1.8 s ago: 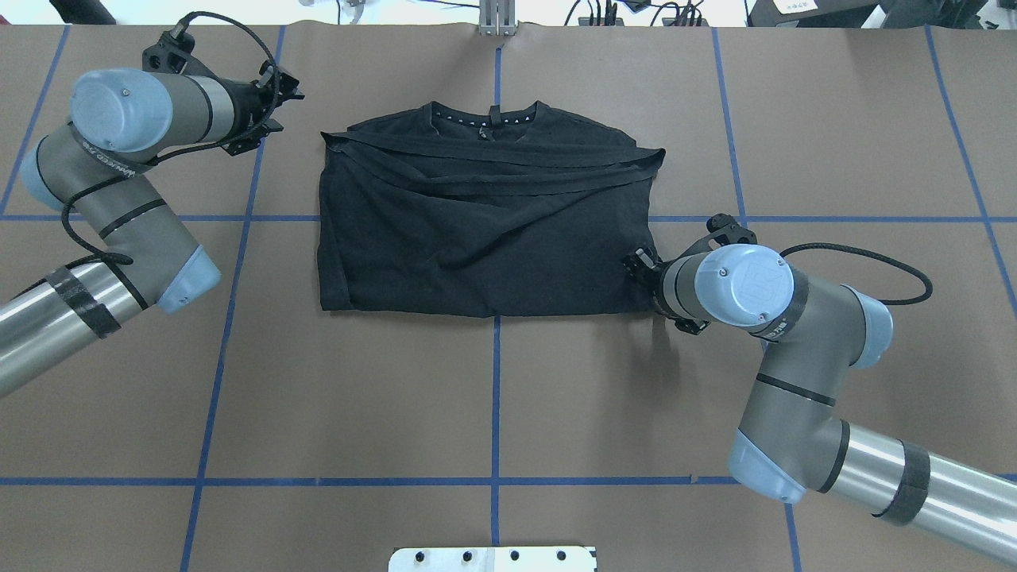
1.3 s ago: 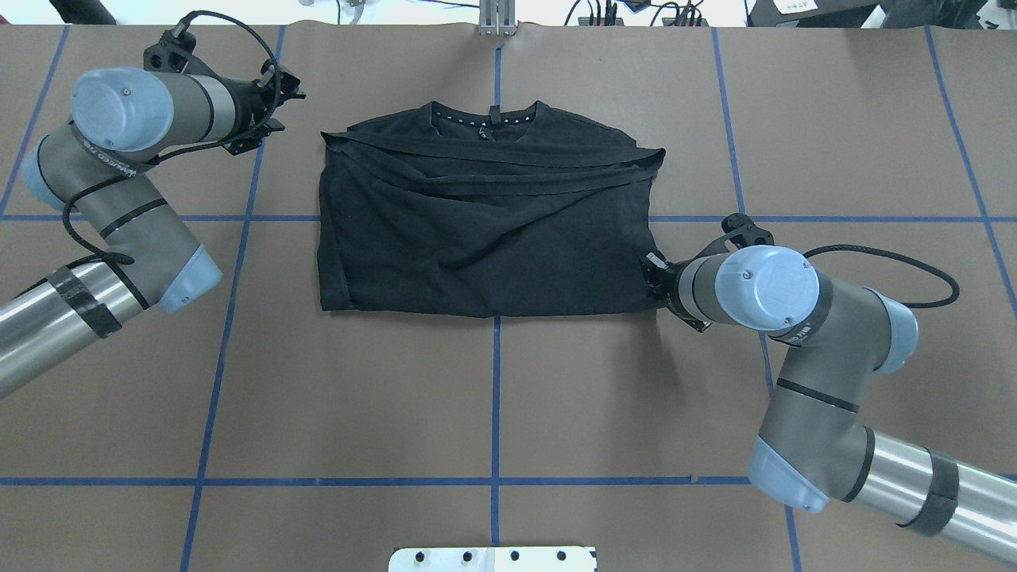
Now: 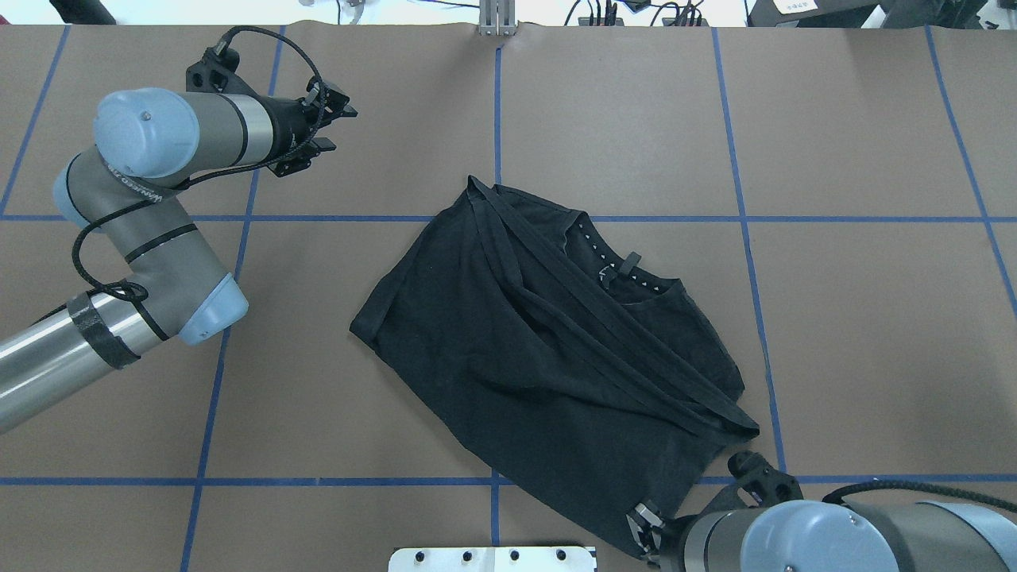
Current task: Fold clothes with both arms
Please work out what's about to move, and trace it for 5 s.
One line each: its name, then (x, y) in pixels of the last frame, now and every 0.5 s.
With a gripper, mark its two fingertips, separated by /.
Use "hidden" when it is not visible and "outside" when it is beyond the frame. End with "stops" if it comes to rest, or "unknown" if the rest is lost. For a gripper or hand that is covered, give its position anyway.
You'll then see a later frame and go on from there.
black t-shirt: (556, 364) (556, 367) (556, 367) (556, 367) (556, 367) (556, 367) (554, 366) (532, 346) (503, 305) (494, 279) (491, 273)
robot's left gripper: (333, 145)/(352, 114) (333, 193)/(355, 162) (344, 293)/(371, 265) (346, 336)/(374, 310) (353, 338)/(380, 313) (352, 338)/(377, 316) (367, 326)/(368, 325) (348, 270)/(349, 269) (360, 168)/(361, 167) (387, 111)/(390, 109) (329, 126)/(363, 108)
robot's right gripper: (649, 550)/(654, 556) (635, 488)/(671, 533) (627, 319)/(675, 373) (635, 262)/(683, 312) (638, 261)/(685, 310) (640, 263)/(687, 311) (639, 263)/(686, 311) (638, 263)/(685, 311) (636, 258)/(683, 306) (619, 248)/(666, 297) (563, 247)/(610, 292)

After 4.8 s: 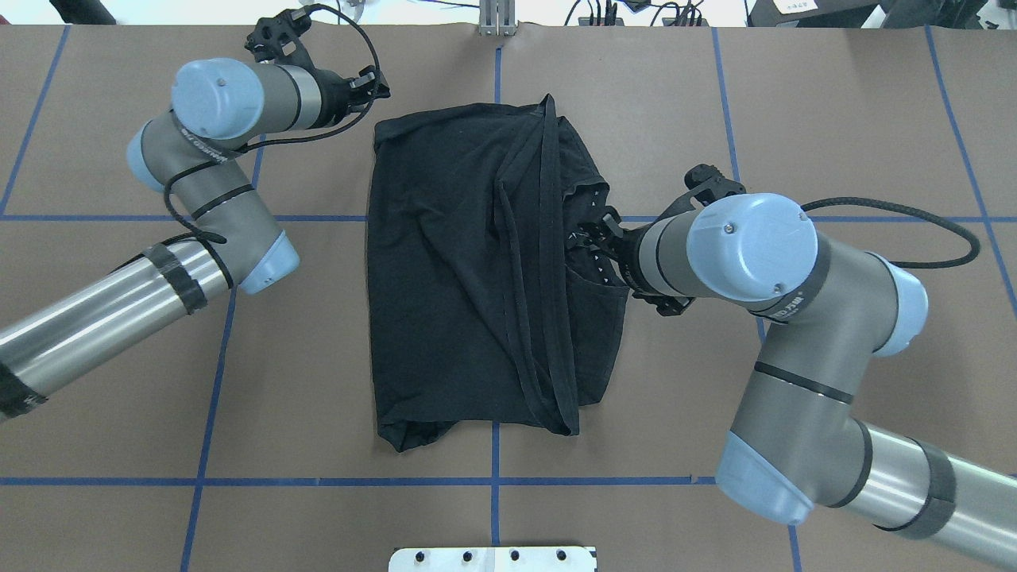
robot's left gripper: (363, 107)/(384, 95) (292, 145)/(336, 122) (286, 149)/(331, 125) (286, 148)/(332, 124) (284, 148)/(330, 123) (283, 147)/(328, 123) (282, 147)/(328, 122) (281, 147)/(326, 122) (280, 147)/(325, 122) (280, 147)/(325, 122) (300, 184)/(335, 142)
robot's right gripper: (591, 242)/(637, 290) (544, 288)/(590, 322) (555, 354)/(600, 386) (560, 383)/(603, 420) (560, 389)/(602, 425) (566, 381)/(606, 414) (568, 383)/(605, 414) (567, 383)/(601, 412) (581, 395)/(582, 395) (581, 390)/(581, 391) (596, 392)/(597, 392)

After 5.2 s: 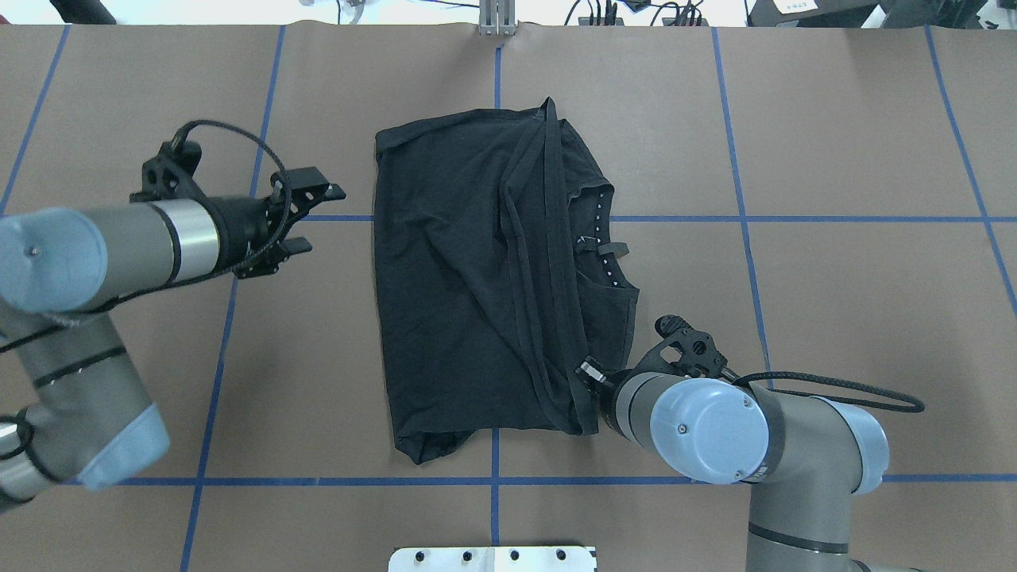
black t-shirt: (501, 280) (504, 283) (504, 283) (504, 283) (504, 283) (503, 285) (503, 295) (514, 317) (515, 311) (516, 280) (517, 263)
robot's left gripper: (310, 248)/(341, 201) (338, 406)/(368, 356) (386, 454)/(418, 406) (396, 463)/(424, 420) (402, 460)/(423, 424) (413, 443)/(416, 439) (402, 454)/(403, 452) (389, 458)/(389, 456) (387, 400)/(388, 398) (386, 288)/(387, 286) (378, 203)/(378, 202)
robot's right gripper: (600, 392)/(601, 393) (607, 395)/(608, 395) (606, 395)/(607, 396) (606, 395)/(607, 396) (606, 395)/(607, 396) (606, 395)/(607, 396) (612, 398)/(612, 399) (624, 449)/(625, 450) (624, 419)/(625, 420) (620, 304)/(621, 305) (610, 223)/(611, 224)

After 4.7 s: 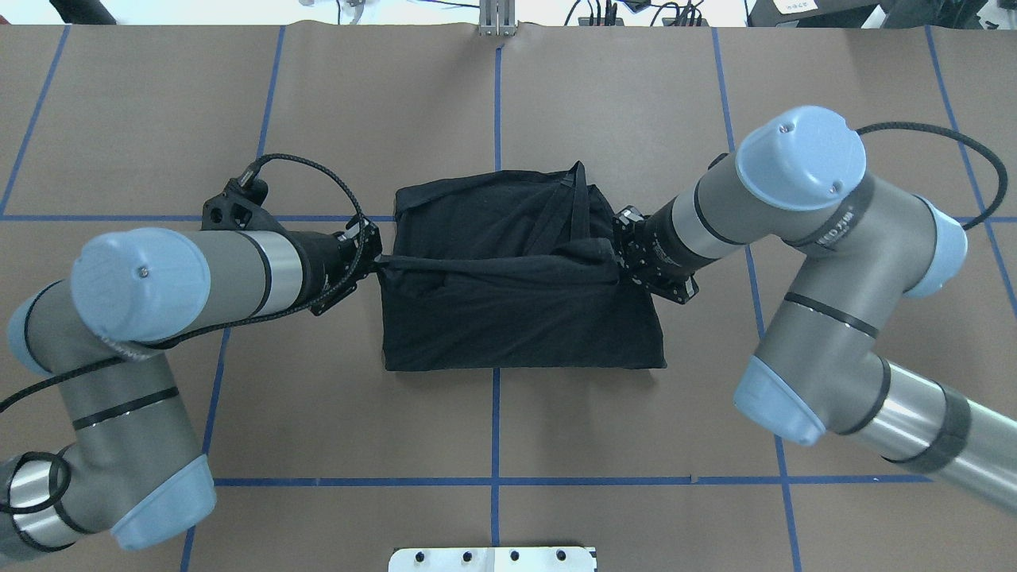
black t-shirt: (518, 272) (516, 259) (515, 251) stops
robot's left gripper: (382, 261)/(383, 260) (377, 185)/(378, 184) (349, 141)/(369, 121) (325, 128)/(366, 91) (228, 119)/(281, 107) (17, 119)/(76, 141) outside outside outside outside outside
robot's right gripper: (621, 276)/(622, 277) (602, 205)/(603, 206) (576, 143)/(595, 161) (591, 100)/(634, 137) (697, 111)/(753, 132) (877, 125)/(941, 129) outside outside outside outside outside

